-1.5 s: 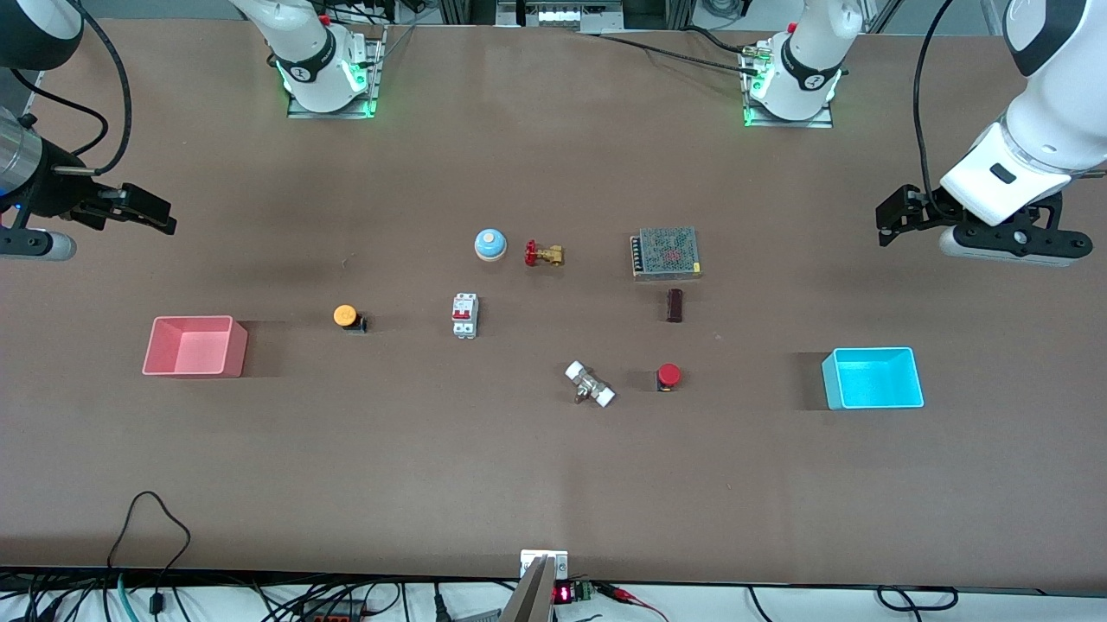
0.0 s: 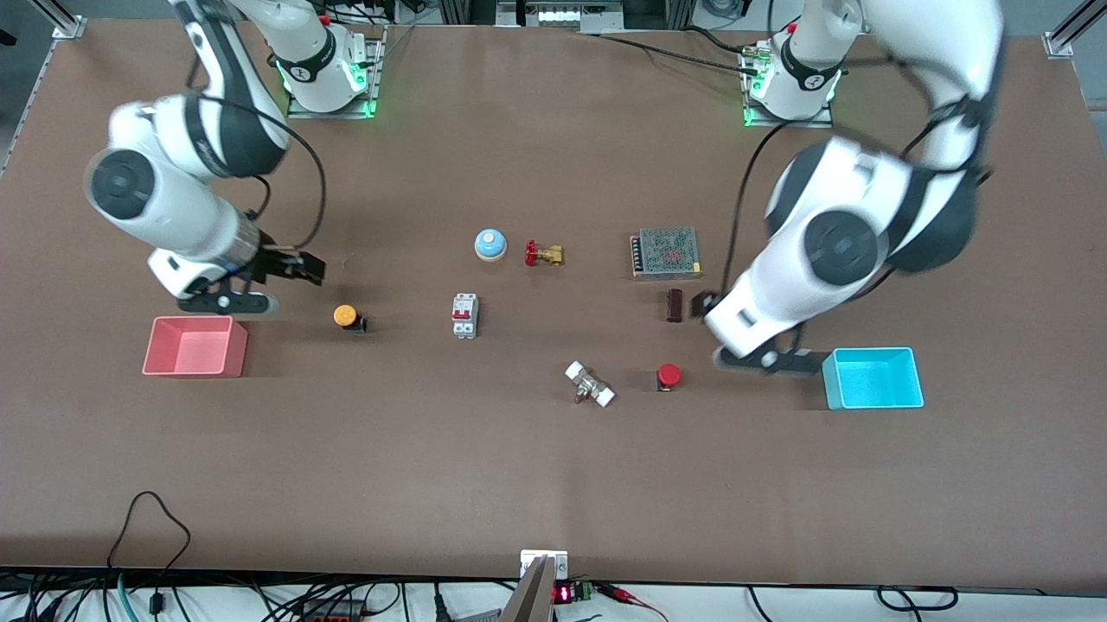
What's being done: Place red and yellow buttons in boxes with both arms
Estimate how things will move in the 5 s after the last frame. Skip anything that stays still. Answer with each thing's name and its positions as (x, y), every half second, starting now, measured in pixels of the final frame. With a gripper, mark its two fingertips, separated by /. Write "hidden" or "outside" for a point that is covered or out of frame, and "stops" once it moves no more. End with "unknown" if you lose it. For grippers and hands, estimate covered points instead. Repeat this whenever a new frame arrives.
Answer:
yellow button: (349, 318) (349, 318) (349, 318) (349, 318) (349, 318) (349, 318) (344, 321) (274, 324) (165, 325) (174, 343) (190, 347)
red button: (668, 377) hidden hidden hidden hidden (870, 368) (870, 370) (868, 374) (866, 375) (868, 375) (880, 373)
robot's left gripper: (705, 318)/(762, 323) (659, 382)/(709, 386) (640, 383)/(685, 384) (652, 384)/(670, 384) (726, 393)/(746, 391) (860, 375)/(881, 373) (854, 372)/(872, 371) (857, 377)/(876, 376) (851, 378)/(881, 377) (856, 376)/(905, 375) (880, 359)/(939, 361)
robot's right gripper: (267, 280)/(318, 281) (298, 299)/(346, 298) (309, 305)/(355, 305) (323, 312)/(368, 311) (329, 317)/(373, 316) (336, 319)/(368, 318) (343, 320)/(362, 319) (268, 325)/(290, 324) (149, 326)/(173, 323) (176, 345)/(197, 343) (190, 351)/(211, 348)

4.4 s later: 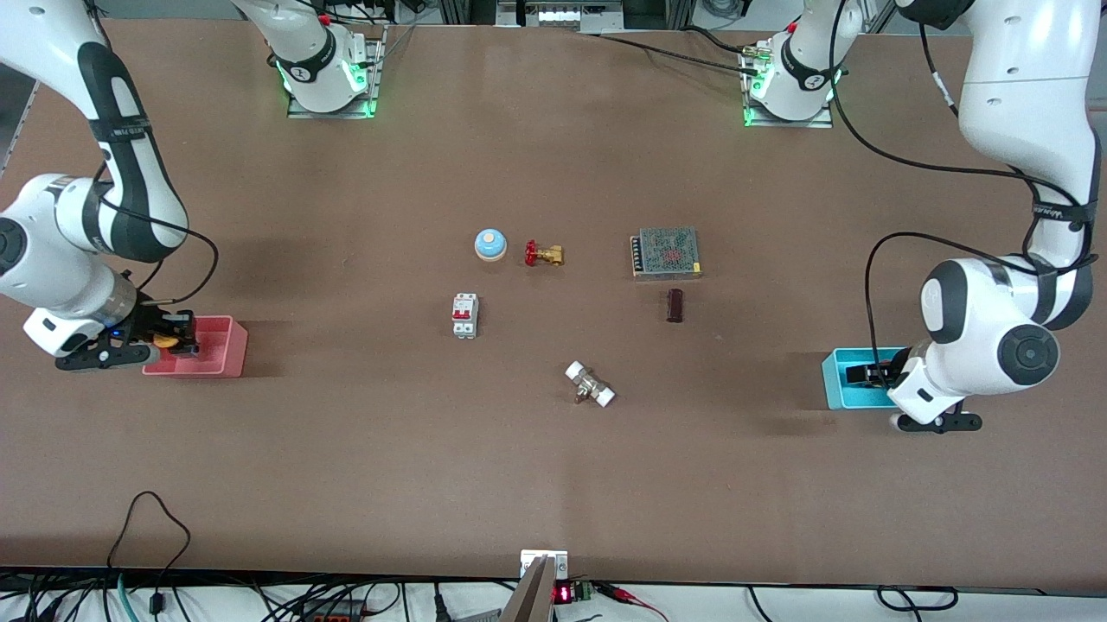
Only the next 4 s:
yellow button: (169, 342) (186, 346) (196, 347) (206, 347) stops
robot's left gripper: (851, 378)/(899, 376) (875, 363)/(930, 363) (910, 342)/(979, 347) (915, 277)/(984, 281) (907, 236)/(977, 241) (905, 240)/(974, 246) (906, 240)/(975, 246) (899, 239)/(969, 246) (893, 238)/(964, 246)
robot's right gripper: (169, 343)/(191, 341) (187, 350)/(208, 348) (188, 351)/(214, 348) (174, 351)/(222, 345) (168, 353)/(216, 347) (147, 337)/(198, 332) (129, 292)/(187, 287) (99, 236)/(166, 230) (104, 231)/(170, 230)

